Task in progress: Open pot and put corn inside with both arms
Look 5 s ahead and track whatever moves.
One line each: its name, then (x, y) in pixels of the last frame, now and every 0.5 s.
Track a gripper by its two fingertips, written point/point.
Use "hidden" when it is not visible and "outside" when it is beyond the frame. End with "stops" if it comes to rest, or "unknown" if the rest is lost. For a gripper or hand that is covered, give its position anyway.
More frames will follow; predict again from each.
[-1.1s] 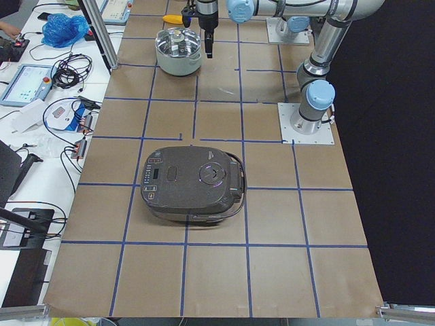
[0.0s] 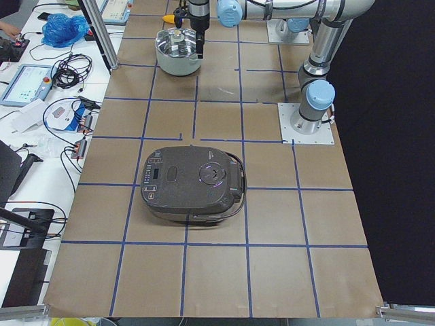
glass pot lid: (178, 41) (178, 41) (178, 41) (179, 40) (177, 45) (174, 62) (171, 78) (166, 101) (163, 114) (164, 116) (164, 119)
yellow corn cob: (175, 19) (175, 19) (175, 19) (175, 19) (175, 19) hidden hidden (173, 34) hidden hidden hidden
right gripper: (200, 58)/(200, 54) (186, 44)/(186, 40) (177, 36)/(177, 31) (177, 37)/(177, 33) (175, 44)/(175, 40) (171, 59)/(171, 56) (167, 75)/(167, 71) (163, 99)/(162, 95) (161, 110)/(161, 105) (161, 107)/(161, 103) (162, 104)/(162, 99)
left gripper: outside outside outside outside outside outside (174, 21)/(174, 17) (175, 33)/(175, 28) (177, 42)/(176, 36) (178, 47)/(177, 42) (179, 51)/(179, 47)

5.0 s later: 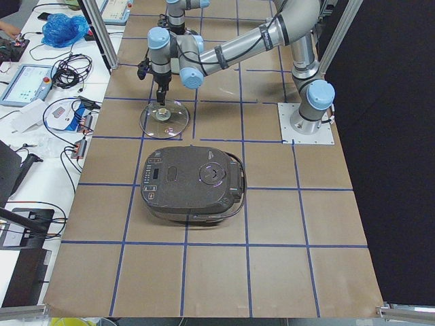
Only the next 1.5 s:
right gripper: (161, 105)/(161, 101) (173, 82)/(176, 77) (186, 58)/(191, 54) (188, 53)/(194, 49)

